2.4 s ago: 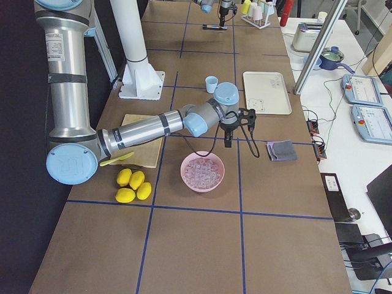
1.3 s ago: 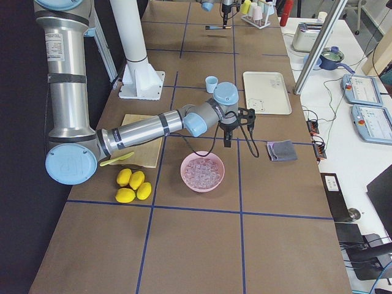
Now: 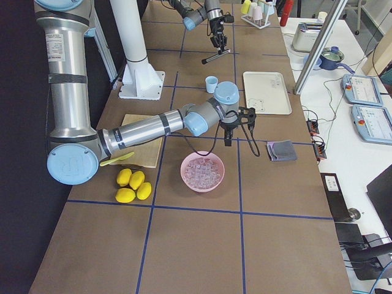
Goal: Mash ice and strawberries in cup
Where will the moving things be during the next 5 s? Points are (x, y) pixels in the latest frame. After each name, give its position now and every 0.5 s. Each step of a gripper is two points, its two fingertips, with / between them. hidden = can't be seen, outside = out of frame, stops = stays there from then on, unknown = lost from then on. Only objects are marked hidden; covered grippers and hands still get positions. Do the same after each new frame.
metal muddler with black tip: (216, 56) (218, 59) (220, 61) (216, 65) (213, 69) (212, 70) (212, 71) (212, 71) (212, 69) (212, 61) (212, 50)
robot's left gripper: (223, 54)/(220, 55) (226, 56)/(223, 57) (225, 55)/(222, 56) (220, 58)/(217, 60) (216, 63)/(213, 65) (216, 65)/(213, 67) (216, 66)/(213, 68) (216, 66)/(212, 68) (215, 64)/(212, 66) (216, 57)/(212, 59) (217, 43)/(213, 46)

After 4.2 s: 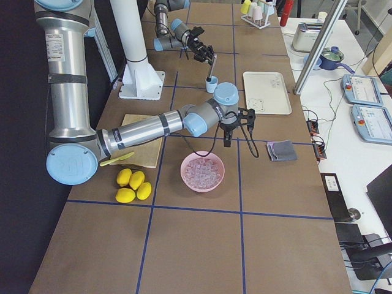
metal muddler with black tip: (212, 68) (212, 57) (213, 49) (217, 46) (220, 36) (219, 30) (215, 27) (211, 25) stops
robot's left gripper: (215, 61)/(212, 63) (216, 50)/(212, 53) (217, 44)/(214, 47) (225, 42)/(222, 45) (228, 36)/(226, 38) (224, 26)/(223, 28) (217, 23)/(216, 25) (217, 24)/(216, 26) (217, 25)/(217, 28) stops

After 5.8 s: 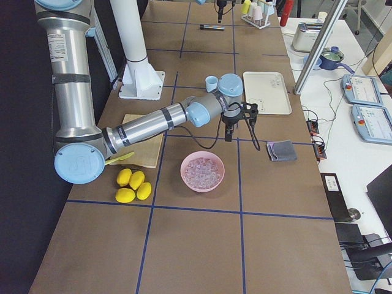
robot's left gripper: (221, 17)/(220, 25) outside/(218, 4) outside outside outside outside/(215, 0) stops
robot's right gripper: (231, 123)/(229, 140) (230, 131)/(229, 149) (213, 165)/(214, 184) (207, 178)/(209, 199) (206, 179)/(207, 200) (204, 180)/(206, 201) (204, 182)/(205, 203) (205, 182)/(206, 203) (206, 182)/(208, 203) (207, 181)/(209, 202) (212, 175)/(216, 196)

